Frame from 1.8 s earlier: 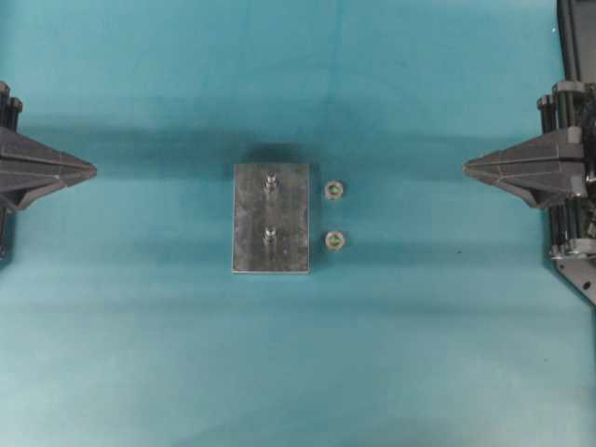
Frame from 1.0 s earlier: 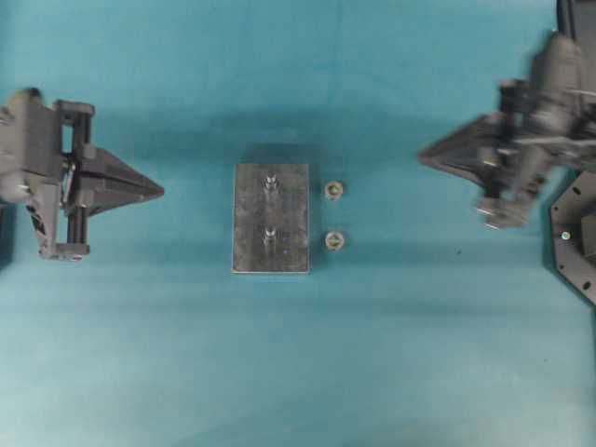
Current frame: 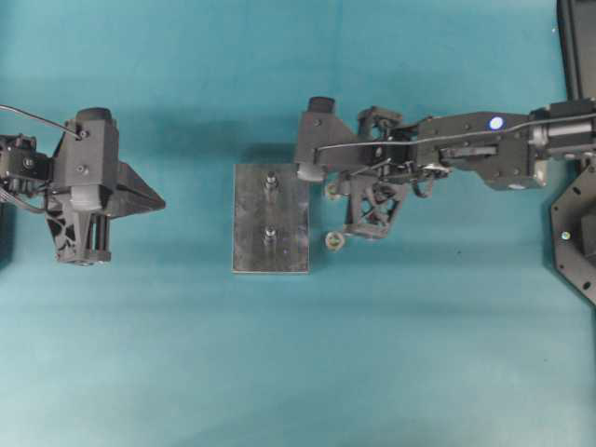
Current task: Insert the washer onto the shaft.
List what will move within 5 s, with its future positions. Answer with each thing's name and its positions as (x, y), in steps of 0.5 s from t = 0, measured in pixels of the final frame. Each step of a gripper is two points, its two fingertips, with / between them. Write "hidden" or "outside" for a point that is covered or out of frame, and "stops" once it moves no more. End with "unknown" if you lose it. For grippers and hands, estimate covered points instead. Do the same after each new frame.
metal washer: (333, 190) (333, 190) (333, 190) (333, 190) (321, 182) (309, 174) (294, 170) (282, 176) (272, 181) stops
right gripper: (331, 182)/(332, 191) (330, 173)/(331, 214) (332, 174)/(332, 210) (332, 175)/(333, 209) (320, 169)/(321, 197) (307, 164)/(308, 185) (292, 162)/(293, 179) (280, 168)/(280, 185) (270, 173)/(270, 190) stops

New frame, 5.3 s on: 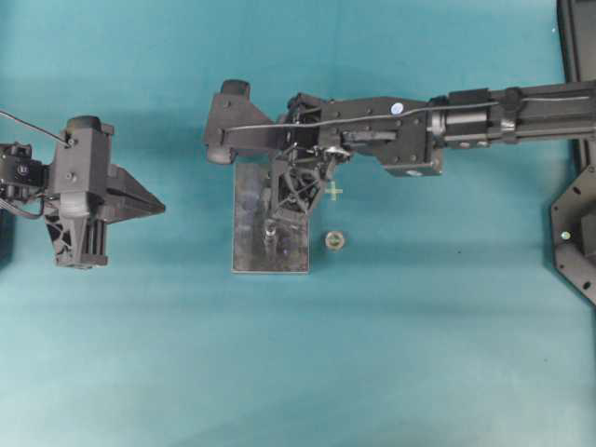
metal washer: (334, 240) (334, 240) hidden hidden (334, 240) (334, 240) (334, 240) (334, 240) (323, 232) (300, 223) (275, 229)
left gripper: (165, 207)/(165, 210) (156, 206)/(156, 210) (144, 213)/(144, 217) (139, 212)/(139, 216) stops
right gripper: (270, 173)/(269, 193) (269, 172)/(267, 201) (301, 183)/(300, 213) (325, 204)/(325, 236) (330, 222)/(329, 256) (331, 226)/(330, 258) (331, 228)/(330, 255) (331, 231)/(331, 252) (322, 223)/(322, 242) (301, 215)/(302, 234) (274, 220)/(274, 240)

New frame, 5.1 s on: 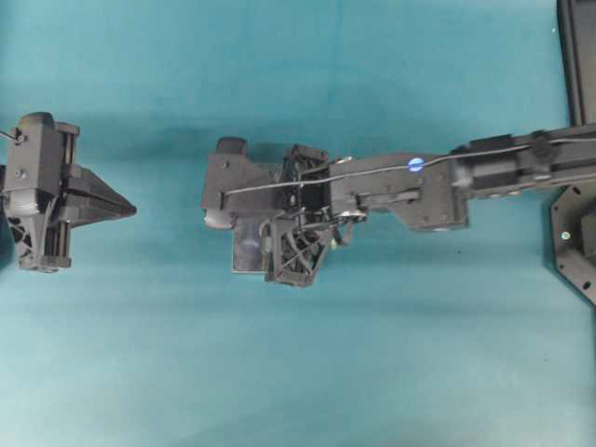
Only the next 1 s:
left gripper: (136, 209)/(136, 212) (125, 210)/(125, 213) (119, 207)/(119, 211)

